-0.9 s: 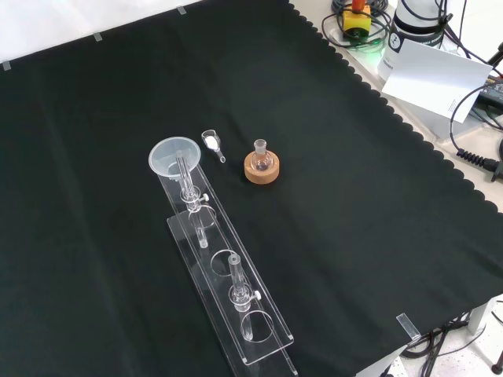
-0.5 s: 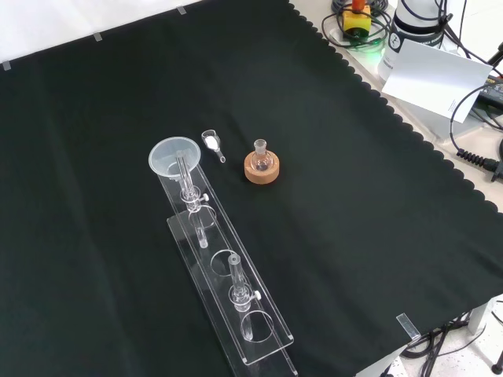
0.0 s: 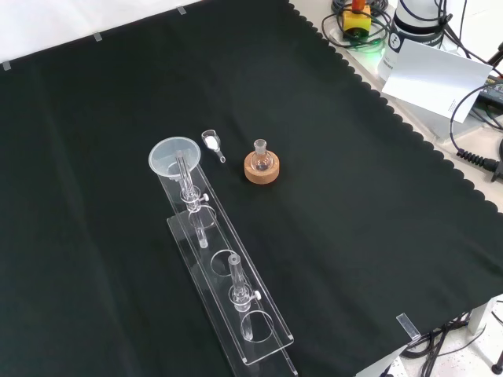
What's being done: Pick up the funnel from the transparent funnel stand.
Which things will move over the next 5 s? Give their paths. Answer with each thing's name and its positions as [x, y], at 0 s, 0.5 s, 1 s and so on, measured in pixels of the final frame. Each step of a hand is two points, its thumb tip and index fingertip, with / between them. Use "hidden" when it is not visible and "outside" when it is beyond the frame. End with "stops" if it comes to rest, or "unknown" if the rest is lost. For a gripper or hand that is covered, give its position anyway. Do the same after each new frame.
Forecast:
five-fingered robot hand: outside outside outside outside [178, 47]/[115, 40] [178, 79]/[113, 77] [182, 110]/[115, 113] [196, 128]/[120, 136] [209, 142]/[128, 154] [214, 149]/[134, 161] [216, 154]/[134, 164]

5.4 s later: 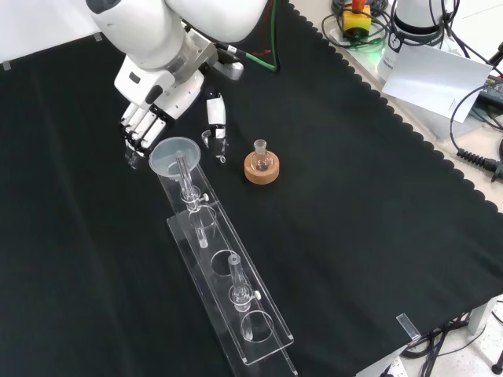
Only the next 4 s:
translucent plastic funnel: [174, 158] [174, 158] [174, 158] [174, 158] [174, 158] [176, 158] [175, 145] [180, 121] [188, 94]
five-fingered robot hand: [218, 159]/[134, 167] [214, 159]/[132, 170] [210, 161]/[128, 171] [210, 165]/[129, 176] [210, 168]/[131, 181] [208, 167]/[139, 184] [206, 158]/[136, 169] [211, 137]/[140, 142] [218, 112]/[147, 113]

